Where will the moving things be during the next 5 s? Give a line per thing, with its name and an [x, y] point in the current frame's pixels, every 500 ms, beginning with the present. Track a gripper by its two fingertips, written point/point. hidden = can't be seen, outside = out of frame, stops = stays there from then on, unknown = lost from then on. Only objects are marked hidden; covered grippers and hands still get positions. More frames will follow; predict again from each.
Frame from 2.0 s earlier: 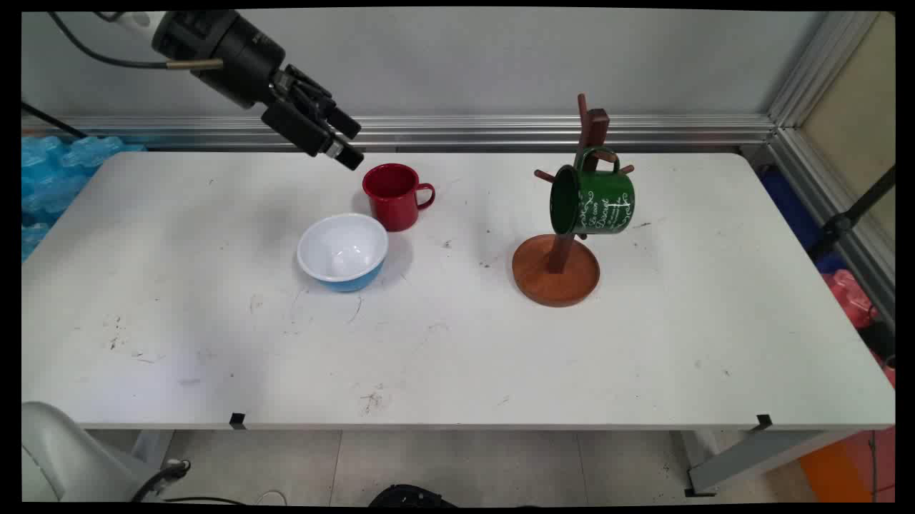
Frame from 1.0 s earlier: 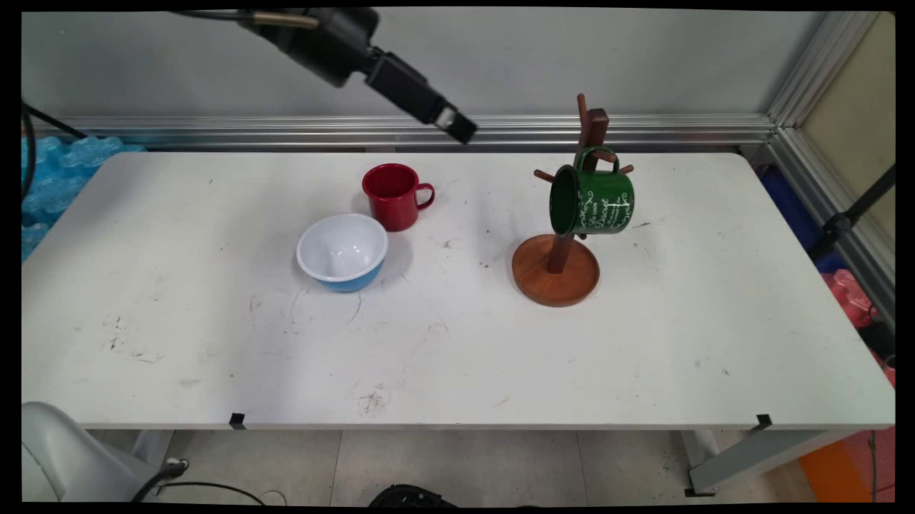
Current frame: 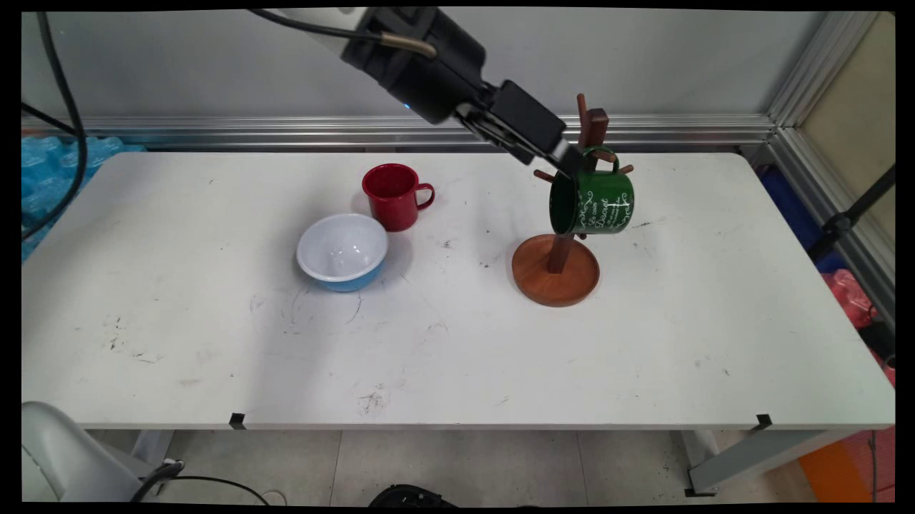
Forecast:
green mug with white lettering: [592, 198] [592, 198] [592, 198] [592, 198] [592, 198] [592, 198] [593, 198] [594, 198] [596, 197] [604, 195] [614, 193]
black two-finger gripper: [579, 167]/[549, 164] [600, 194]/[567, 188] [613, 206]/[580, 199] [623, 210]/[587, 202] [632, 217]/[594, 207] [632, 219]/[594, 210] [626, 218]/[595, 211] [618, 216]/[598, 210] [611, 213]/[601, 210] [616, 211]/[609, 208] [626, 209]/[618, 206]

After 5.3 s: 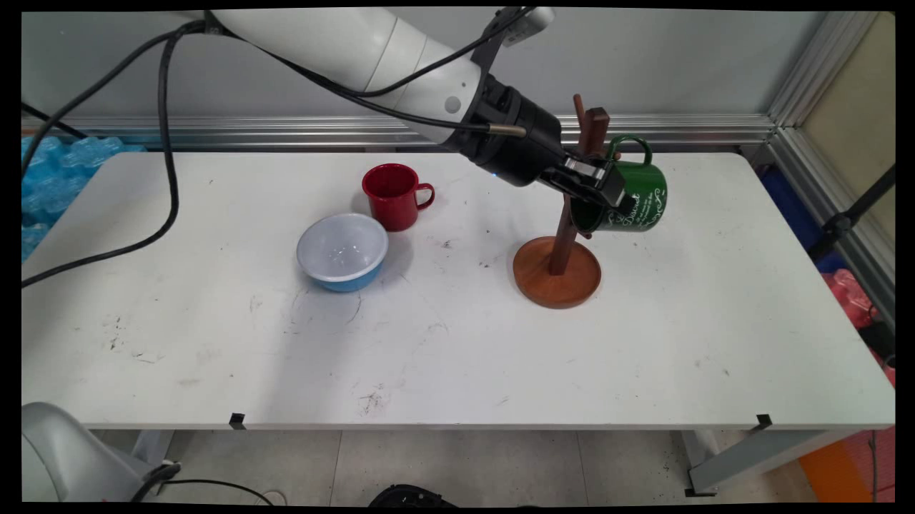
green mug with white lettering: [620, 191] [623, 197] [606, 198] [570, 193] [513, 188] [447, 195] [375, 216] [318, 235] [291, 246] [283, 256] [280, 266]
black two-finger gripper: [632, 207]/[625, 204] [634, 214]/[627, 211] [616, 216]/[610, 212] [575, 211]/[571, 207] [512, 206]/[510, 202] [440, 216]/[440, 212] [361, 239]/[365, 233] [298, 258]/[303, 253] [268, 270]/[273, 266] [259, 279]/[264, 275] [259, 290]/[265, 286]

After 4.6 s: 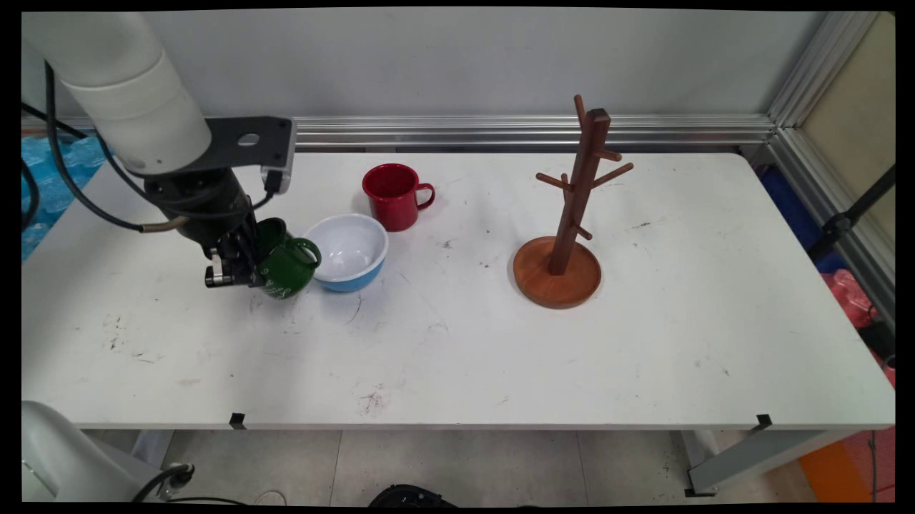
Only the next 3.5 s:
green mug with white lettering: [282, 258] [281, 268] [285, 280] [300, 295] [315, 310] [329, 319] [340, 322] [341, 325]
black two-finger gripper: [257, 281]/[263, 277] [259, 292]/[265, 288] [264, 305]/[269, 300] [279, 319]/[285, 315] [295, 333]/[300, 329] [310, 341]/[316, 337] [319, 343]/[325, 338] [311, 359]/[338, 329]

